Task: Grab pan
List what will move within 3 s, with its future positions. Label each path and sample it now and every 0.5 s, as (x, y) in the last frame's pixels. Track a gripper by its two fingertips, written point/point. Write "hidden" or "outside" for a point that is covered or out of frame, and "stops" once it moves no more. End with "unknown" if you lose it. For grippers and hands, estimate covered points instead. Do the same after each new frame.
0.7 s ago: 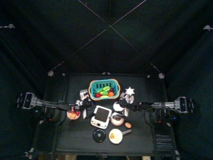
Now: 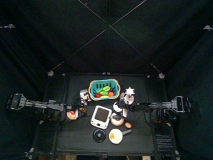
brown egg: (128, 125) (128, 125) hidden hidden hidden hidden (126, 119)
right gripper: (115, 104)/(115, 114) (113, 108)/(113, 118) (117, 120)/(118, 131) (117, 126)/(119, 135) (117, 127)/(119, 135) (117, 128)/(118, 134) (118, 129)/(119, 132)

